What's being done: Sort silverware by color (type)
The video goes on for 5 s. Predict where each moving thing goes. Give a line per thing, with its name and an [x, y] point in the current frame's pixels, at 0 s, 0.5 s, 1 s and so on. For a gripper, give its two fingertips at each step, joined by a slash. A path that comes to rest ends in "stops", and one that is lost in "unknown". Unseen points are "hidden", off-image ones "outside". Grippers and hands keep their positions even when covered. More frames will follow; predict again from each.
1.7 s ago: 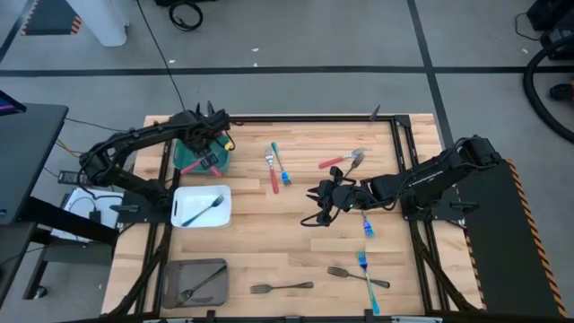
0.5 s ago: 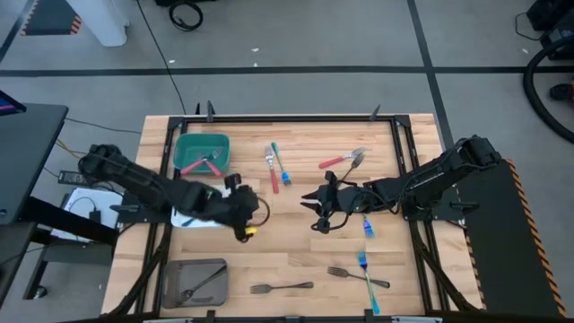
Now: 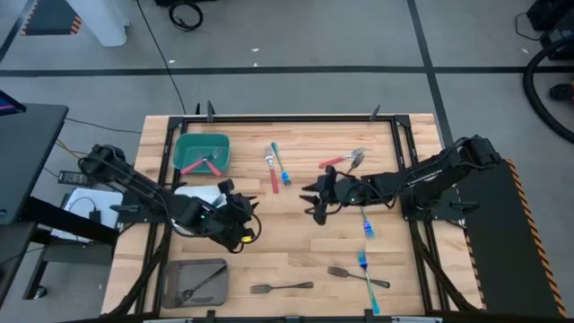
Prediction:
robot's left gripper: [257, 197]/[259, 202] [261, 183]/[264, 188] [254, 163]/[257, 167] [257, 158]/[260, 162] [267, 158]/[269, 162] [275, 158]/[276, 162] [270, 172]/[268, 177] [254, 170]/[252, 175] stops
robot's right gripper: [299, 196]/[301, 189] [302, 163]/[306, 158] [308, 156]/[312, 151] [299, 133]/[303, 127] [300, 126]/[304, 120] [303, 132]/[306, 126] [304, 140]/[308, 135] [288, 151]/[292, 145] [274, 153]/[278, 148] [276, 156]/[281, 152] [275, 164]/[280, 160]

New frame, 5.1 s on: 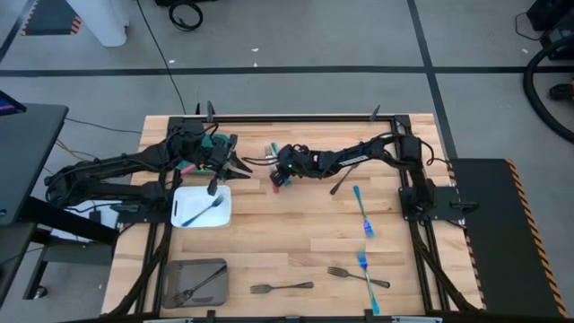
iridescent blue-green fork: [281, 164] [278, 164] [278, 164] [277, 163] [279, 161] [285, 153] [292, 140] [293, 130] [286, 127] [283, 130] [279, 132]
robot's left gripper: [253, 172]/[251, 177] [252, 173]/[251, 178] [252, 174]/[250, 179] [252, 174]/[250, 179] [252, 174]/[250, 179] [252, 174]/[250, 179] [256, 164]/[256, 169] [275, 146]/[276, 150] [279, 135]/[278, 138] [276, 127]/[275, 130] [275, 126]/[275, 129]
robot's right gripper: [276, 166]/[281, 162] [274, 165]/[278, 160] [277, 168]/[281, 163] [281, 166]/[284, 163] [283, 164]/[283, 163] [295, 152]/[295, 152] [306, 134]/[306, 133] [306, 137]/[307, 136] [295, 132]/[295, 131] [291, 134]/[292, 133] [288, 138]/[289, 137]

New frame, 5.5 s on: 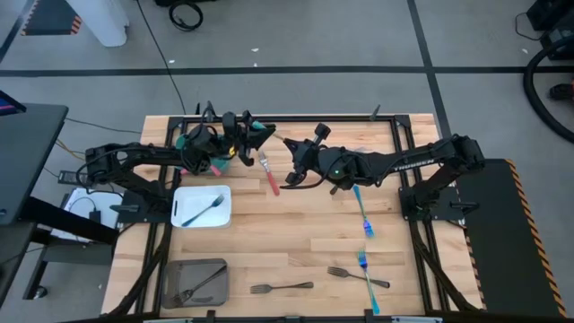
iridescent blue-green fork: [275, 135] [276, 138] [272, 147] [252, 161] [237, 172] [222, 182] [201, 184] [186, 186] [180, 191] stops
robot's left gripper: [275, 127]/[275, 129] [276, 131]/[276, 131] [272, 141]/[272, 142] [254, 155]/[253, 156] [232, 164]/[232, 165] [227, 174]/[227, 174] [209, 176]/[208, 177] [196, 178]/[196, 178] [192, 179]/[192, 180] [195, 182]/[195, 183] [199, 178]/[200, 179]
robot's right gripper: [284, 141]/[285, 140] [283, 145]/[284, 142] [302, 134]/[305, 130] [318, 130]/[322, 126] [327, 138]/[331, 135] [325, 146]/[329, 142] stops

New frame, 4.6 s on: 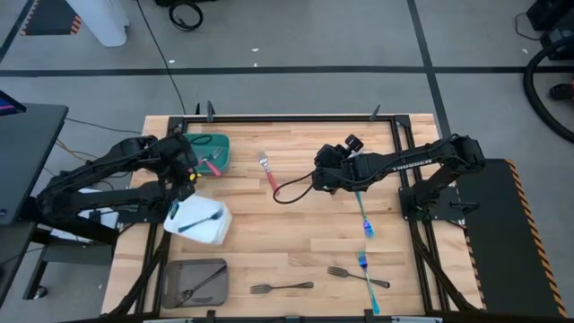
iridescent blue-green fork: [179, 197] [180, 195] [181, 194] [184, 193] [187, 193] [195, 199] [203, 210] stops
robot's left gripper: [196, 182]/[196, 183] [197, 178]/[197, 179] [198, 172]/[198, 172] [202, 173]/[202, 174] [207, 180]/[207, 181] [209, 193]/[209, 193] [210, 197]/[211, 200] [210, 198]/[210, 201] [239, 193]/[238, 196] [263, 192]/[263, 196] [250, 214]/[249, 218]
robot's right gripper: [326, 150]/[329, 146] [325, 150]/[328, 146] [325, 150]/[328, 146] [324, 150]/[328, 146] [325, 150]/[328, 146] [325, 151]/[328, 148] [325, 151]/[328, 148] [324, 152]/[327, 148] [318, 165]/[321, 161] [322, 179]/[324, 175] [344, 199]/[347, 195]

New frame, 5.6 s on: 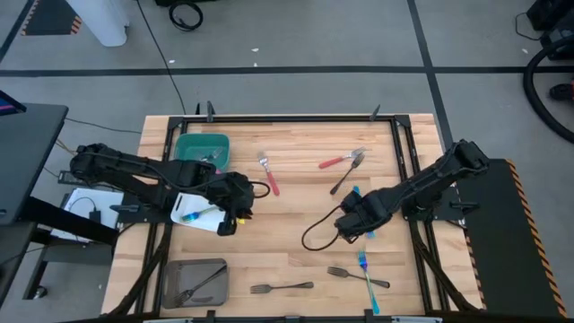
iridescent blue-green fork: [369, 283] [369, 283] [369, 283] [369, 283] [369, 283] [369, 283] [370, 282] [372, 279] [363, 258] [345, 225] [335, 189]
dark grey metal fork: [358, 277] [358, 277] [358, 277] [358, 277] [358, 277] [358, 277] [358, 277] [358, 275] [358, 268] [358, 259] [358, 259]
robot's left gripper: [252, 215]/[251, 219] [251, 215]/[251, 219] [251, 215]/[250, 219] [252, 215]/[251, 219] [252, 215]/[251, 219] [252, 215]/[251, 219] [254, 215]/[253, 218] [254, 215]/[253, 218] [254, 215]/[253, 218] [258, 207]/[257, 211] [271, 199]/[271, 203]
robot's right gripper: [360, 223]/[363, 220] [369, 238]/[373, 234] [368, 258]/[374, 255] [366, 265]/[372, 263] [362, 271]/[368, 269] [365, 275]/[371, 273] [366, 272]/[371, 270] [366, 265]/[367, 265] [364, 258]/[365, 258] [343, 218]/[343, 217] [332, 183]/[333, 182]

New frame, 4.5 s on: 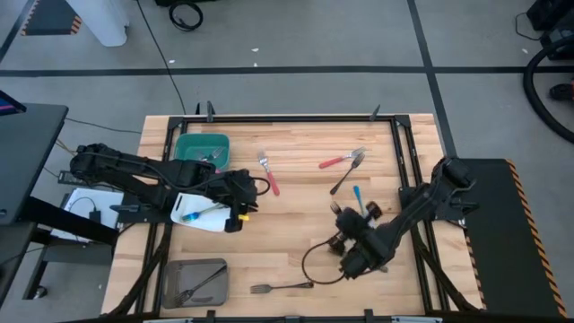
iridescent blue-green fork: [345, 225] [335, 189] [321, 185] [314, 188] [312, 188] [312, 190] [312, 188] [311, 186] [293, 190] [263, 198] [233, 205]
robot's left gripper: [258, 207]/[257, 211] [271, 199]/[271, 203] [293, 197]/[293, 201] [307, 193]/[308, 197] [311, 187]/[312, 192] [308, 185]/[309, 190] [309, 179]/[310, 183] [309, 177]/[309, 178] [309, 180]/[309, 180] [294, 181]/[294, 181] [260, 201]/[260, 201]
robot's right gripper: [343, 218]/[343, 217] [332, 183]/[333, 182] [320, 182]/[321, 182] [314, 188]/[315, 187] [311, 190]/[312, 189] [313, 192]/[314, 191] [310, 189]/[311, 188] [309, 192]/[309, 191] [307, 197]/[310, 193] [307, 203]/[311, 196] [306, 202]/[310, 196]

